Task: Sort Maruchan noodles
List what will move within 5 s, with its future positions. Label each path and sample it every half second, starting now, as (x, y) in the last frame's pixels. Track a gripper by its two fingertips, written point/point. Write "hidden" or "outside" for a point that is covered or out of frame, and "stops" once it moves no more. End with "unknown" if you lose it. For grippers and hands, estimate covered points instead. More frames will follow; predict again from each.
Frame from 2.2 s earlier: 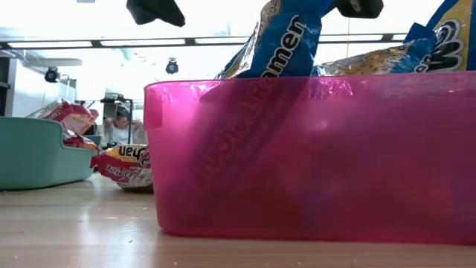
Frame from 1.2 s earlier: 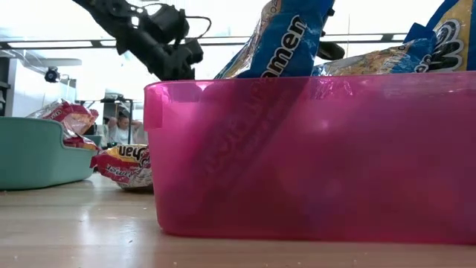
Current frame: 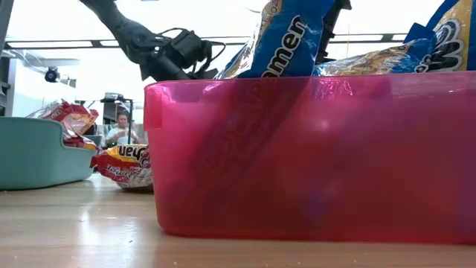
robot's left gripper: (225, 131)/(232, 125) (233, 156)/(240, 151) (236, 162)/(237, 161) (245, 136)/(245, 136) (239, 124)/(239, 124) (223, 157)/(223, 157) (221, 174)/(221, 174) (223, 173)/(223, 173) (223, 173)/(223, 173) (224, 173)/(224, 173) (222, 153)/(222, 153)
robot's right gripper: (296, 92)/(297, 92) (297, 92)/(298, 93) (294, 90)/(295, 91) (284, 80)/(293, 87) (283, 98)/(301, 111) (269, 137)/(291, 150) (262, 146)/(282, 162) (260, 149)/(280, 164) (243, 152)/(258, 168) (245, 155)/(253, 163) (245, 140)/(246, 140)

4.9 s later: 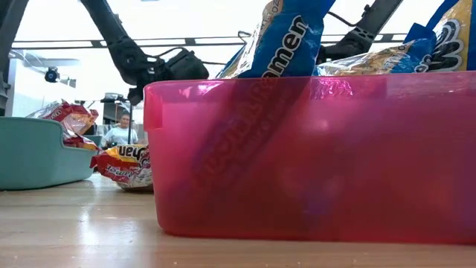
robot's left gripper: (223, 162)/(223, 162) (219, 114)/(219, 114) (213, 76)/(213, 76) (206, 52)/(206, 52) (206, 51)/(206, 51) (205, 51)/(205, 51) (205, 53)/(205, 53) (205, 53)/(205, 53) (206, 48)/(206, 48) stops
robot's right gripper: (246, 148)/(247, 148) (254, 103)/(254, 103) (279, 56)/(279, 56) (306, 81)/(306, 81) (300, 96)/(300, 96) (294, 116)/(294, 116) (293, 122)/(293, 122) (295, 123)/(292, 121) (301, 97)/(297, 93) (316, 106)/(316, 106) (307, 139)/(307, 139)

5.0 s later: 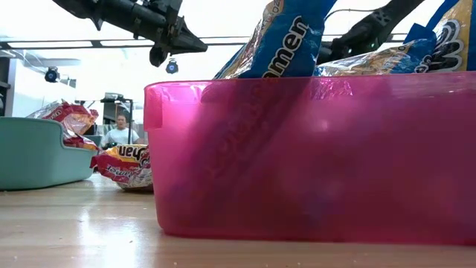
red Maruchan ramen packet: (134, 167) (134, 167) (134, 167) (134, 167) (134, 167) (134, 167) (134, 167) (132, 164) (130, 159) (128, 155) (120, 49)
robot's left gripper: (206, 48)/(206, 48) (206, 48)/(206, 48) (206, 48)/(206, 48) (207, 46)/(207, 46) (182, 54)/(182, 54) (190, 63)/(190, 63) (165, 78)/(162, 74) (167, 119)/(149, 114) (174, 170)/(161, 175) (174, 149)/(173, 149) (141, 28)/(141, 28)
robot's right gripper: (307, 139)/(307, 139) (309, 130)/(309, 130) (303, 129)/(303, 129) (301, 100)/(302, 100) (297, 67)/(297, 67) (309, 81)/(309, 81) (330, 45)/(330, 46) (326, 20)/(326, 20) (325, 32)/(325, 32) (325, 31)/(325, 31) (319, 36)/(319, 36)

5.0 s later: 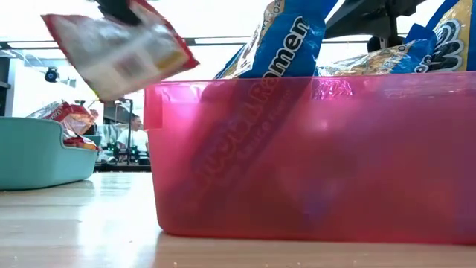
red Maruchan ramen packet: (120, 49) (31, 47) (17, 89) (13, 119) (26, 118) (31, 122) (20, 139) (19, 137) stops
robot's left gripper: (141, 28)/(141, 28) (54, 35)/(54, 35) (33, 79)/(33, 79) (25, 112)/(21, 111) (65, 91)/(49, 84) (78, 84)/(67, 77) (34, 134)/(29, 133) (90, 79)/(87, 77) (175, 0)/outside (174, 13)/(174, 10) (172, 28)/(171, 25)
robot's right gripper: (319, 36)/(319, 36) (306, 49)/(306, 49) (302, 54)/(302, 54) (302, 53)/(302, 53) (304, 52)/(304, 52) (305, 50)/(305, 50) (305, 49)/(305, 49) (308, 45)/(308, 46) (327, 97)/(327, 97) (349, 129)/(357, 133) (355, 147)/(383, 162)

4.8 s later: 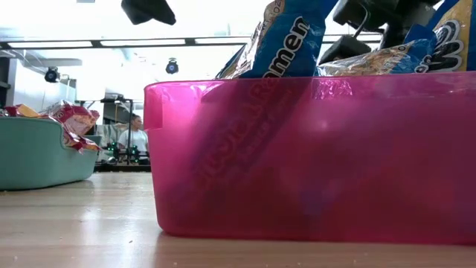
blue Maruchan ramen packet: (251, 100) (251, 100) (251, 100) (251, 100) (251, 100) (251, 100) (252, 100) (253, 100) (249, 99) (229, 100) (210, 102)
blue Maruchan soy sauce ramen packet: hidden hidden hidden hidden hidden (326, 9) hidden (396, 23) (389, 43) (375, 53) (365, 61)
robot's left gripper: (173, 22)/(172, 19) (174, 32)/(173, 29) (179, 33)/(179, 30) (180, 32)/(180, 29) (185, 13)/(185, 9) outside outside outside (283, 13)/(283, 3) (260, 43)/(259, 33) (214, 54)/(212, 46)
robot's right gripper: (356, 135)/(380, 147) (339, 141)/(369, 170) (335, 180)/(359, 203) (330, 174)/(330, 175) (303, 86)/(303, 86) outside outside outside outside (324, 34)/(324, 35) (297, 14)/(313, 39)

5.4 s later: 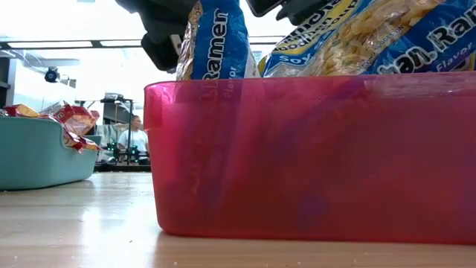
robot's left gripper: (213, 25)/(211, 17) (212, 4)/outside outside outside outside outside outside (146, 2)/outside (146, 2)/outside (154, 7)/outside (154, 0)/outside
robot's right gripper: outside/(277, 17) outside outside outside outside outside outside/(402, 17) outside/(364, 21) (358, 1)/(358, 1) outside outside

